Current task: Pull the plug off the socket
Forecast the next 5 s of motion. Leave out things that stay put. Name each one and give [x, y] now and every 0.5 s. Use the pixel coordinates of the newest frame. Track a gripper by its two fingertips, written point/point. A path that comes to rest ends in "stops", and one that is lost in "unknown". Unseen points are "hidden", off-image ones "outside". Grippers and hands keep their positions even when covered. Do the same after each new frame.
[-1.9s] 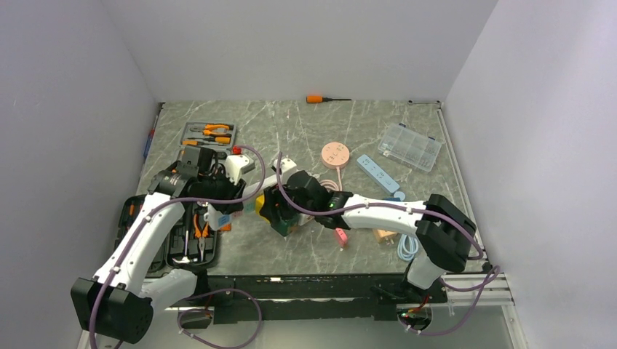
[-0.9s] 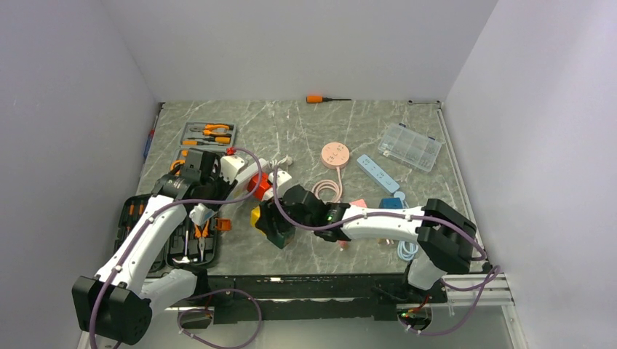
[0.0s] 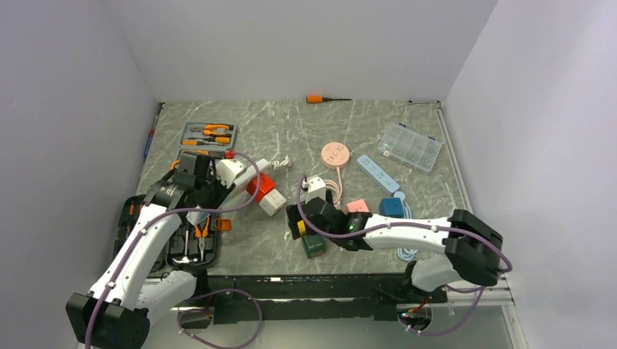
long white power strip: [232, 193] [231, 197] [231, 197] [231, 197] [233, 193] [235, 185] [233, 181] [251, 178] [259, 176] stops
red cube socket: [260, 187] [260, 193] [260, 193] [262, 194] [269, 191] [279, 194] [285, 189] [293, 185] [297, 183] stops
white cube socket: [273, 202] [274, 209] [274, 209] [276, 211] [282, 207] [292, 211] [296, 207] [301, 204] stops
robot's left gripper: [215, 195]/[222, 202] [215, 201]/[222, 207] [215, 201]/[222, 208] [216, 203]/[222, 210] [221, 196]/[227, 202] [215, 188]/[222, 194] [222, 187]/[229, 192] [244, 188]/[251, 192] [237, 184]/[257, 198] [212, 176]/[233, 199] [196, 196]/[216, 220]
robot's right gripper: [289, 223]/[315, 212] [268, 195]/[290, 183] [257, 197]/[278, 185] [255, 201]/[269, 192] [262, 196]/[276, 188] [273, 204]/[287, 196] [283, 189]/[298, 184] [286, 189]/[310, 185] [298, 202]/[320, 198] [310, 232]/[321, 229] [326, 241]/[334, 239]

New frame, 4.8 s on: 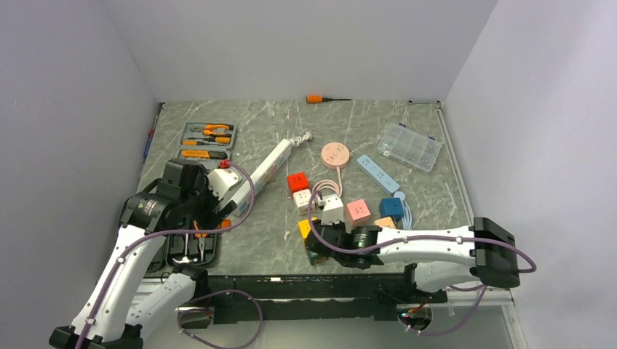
yellow cube socket: [309, 229] [306, 229] [305, 229] [297, 236] [297, 236] [297, 237] [296, 240] [295, 244] [293, 248] [294, 244] [286, 230]
dark green cube socket: [316, 251] hidden hidden [277, 237] [277, 237] [277, 237] [277, 237] [276, 237] [276, 236] [277, 233] [269, 220]
robot's left gripper: [201, 194]/[221, 218] [192, 194]/[214, 217] [189, 191]/[212, 213] [190, 192]/[214, 213] [192, 192]/[216, 214] [193, 189]/[216, 211] [193, 190]/[216, 211] [192, 190]/[215, 211] [191, 190]/[215, 211] [193, 190]/[216, 212] [204, 203]/[216, 234]
robot's right gripper: [319, 239]/[329, 236] [327, 246]/[332, 244] [262, 248]/[267, 244] [281, 213]/[302, 202] [287, 221]/[310, 209] [283, 233]/[302, 221] [286, 245]/[306, 231] [285, 244]/[305, 227] [284, 262]/[302, 240] [286, 249]/[300, 235] [285, 231]/[299, 220]

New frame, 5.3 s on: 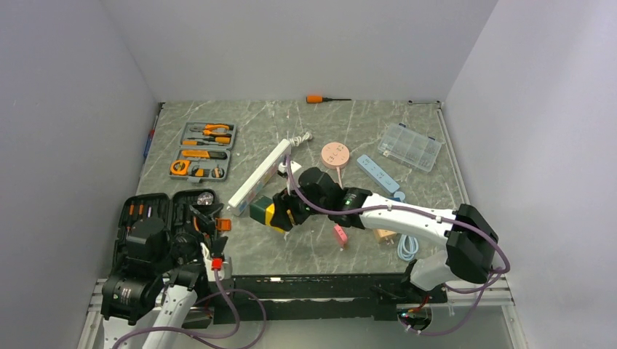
yellow cube socket: [279, 218] [258, 212] [254, 221] [254, 223] [251, 224] [254, 225] [269, 231] [298, 225] [328, 202] [350, 194] [357, 189]
dark green cube socket: [261, 210] [238, 206] [234, 217] [233, 219] [230, 221] [233, 221] [230, 217] [218, 211] [226, 210] [258, 219] [294, 230]
robot's left gripper: [224, 205]/[228, 236] [238, 211]/[239, 239] [239, 205]/[239, 231] [239, 211]/[238, 228] [237, 213]/[235, 230] [239, 213]/[236, 229] [246, 213]/[242, 227] [222, 203]/[215, 219] [231, 202]/[225, 219] [269, 215]/[258, 228] [320, 230]/[306, 241]
robot's right gripper: [271, 222]/[284, 211] [252, 219]/[261, 207] [248, 230]/[257, 217] [248, 232]/[256, 218] [245, 234]/[253, 221] [249, 235]/[257, 222] [258, 235]/[267, 221] [288, 243]/[298, 229] [326, 202]/[344, 200] [341, 186]/[359, 188] [344, 178]/[371, 183]

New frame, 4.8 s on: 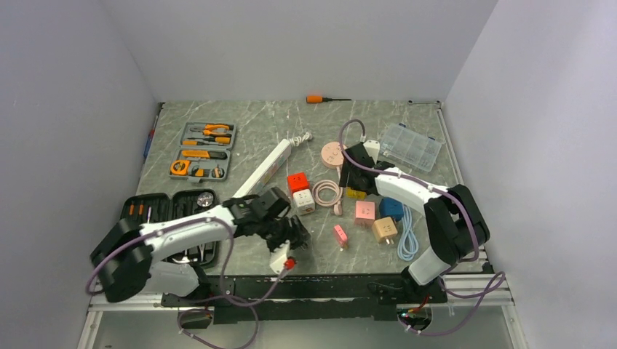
dark green cube socket: [294, 230] hidden hidden [335, 226] stops
red cube socket: [298, 183] [298, 183] [298, 183] [298, 183] hidden [292, 193] [292, 193] [292, 193] [294, 208] [292, 221] [292, 222]
white cube socket: [304, 201] hidden hidden [304, 201] [299, 205] hidden [281, 209] [282, 209] [285, 226] [283, 238] [282, 239]
small flat pink plug adapter: [340, 236] [352, 236] [365, 242] stops
robot's left gripper: [305, 233]/[291, 244] [349, 223]/[336, 234] [331, 210]/[314, 235] [235, 145]/[241, 179] [199, 180]/[214, 208] [191, 178]/[209, 207] [193, 184]/[210, 213] [194, 193]/[211, 221] [193, 198]/[210, 225] stops
robot's right gripper: [347, 182]/[367, 186] [348, 166]/[376, 173] [343, 168]/[370, 172] [304, 176]/[330, 174] [280, 193]/[306, 186] [267, 224]/[292, 212] [276, 166]/[303, 160] [282, 185]/[305, 179] [281, 202]/[301, 199] [279, 215]/[305, 210] [290, 209]/[313, 205]

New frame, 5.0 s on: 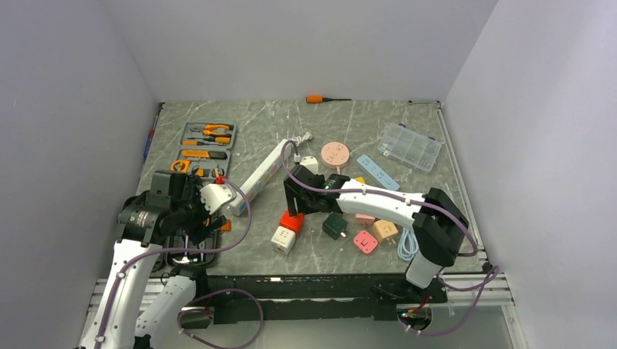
red cube socket: [292, 222] [292, 222] [292, 222] hidden [292, 220] [294, 224] [296, 229] [296, 233] [293, 239] [292, 243] hidden
robot's right gripper: [292, 210]/[314, 206] [294, 226]/[313, 221] [299, 234]/[315, 229] [293, 255]/[294, 254] [259, 239]/[264, 235] [277, 191]/[284, 188] [291, 209]/[296, 206] [291, 217]/[313, 207] [282, 237]/[303, 219] [280, 249]/[299, 227] [287, 251]/[298, 237]

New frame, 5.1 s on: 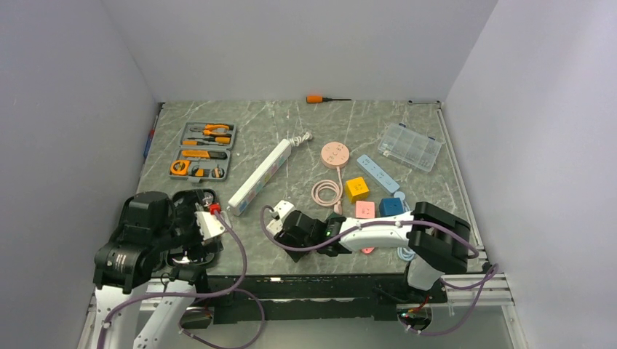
red cube socket: hidden [274, 229] [261, 232] [256, 238] [250, 237] [261, 242] [292, 246] [302, 223] [307, 201] [307, 191] [307, 190]
white cube socket: [277, 228] [260, 216] [244, 222] [237, 229] [232, 230] [225, 226] [219, 216] [229, 213] [252, 210] [263, 212] hidden
robot's left gripper: [207, 204]/[219, 237] [222, 209]/[223, 240] [233, 212]/[231, 237] [240, 215]/[234, 236] [239, 219]/[234, 233] [243, 214]/[238, 228] [231, 201]/[224, 215] [238, 200]/[231, 215] [262, 203]/[255, 220] [272, 216]/[265, 234] [275, 227]/[271, 245]
robot's right gripper: [288, 251]/[300, 237] [270, 242]/[282, 228] [260, 248]/[270, 234] [251, 249]/[259, 234] [245, 252]/[253, 238] [254, 249]/[263, 234] [293, 264]/[301, 250] [298, 228]/[313, 218] [299, 203]/[315, 198] [295, 194]/[319, 189] [315, 172]/[342, 170]

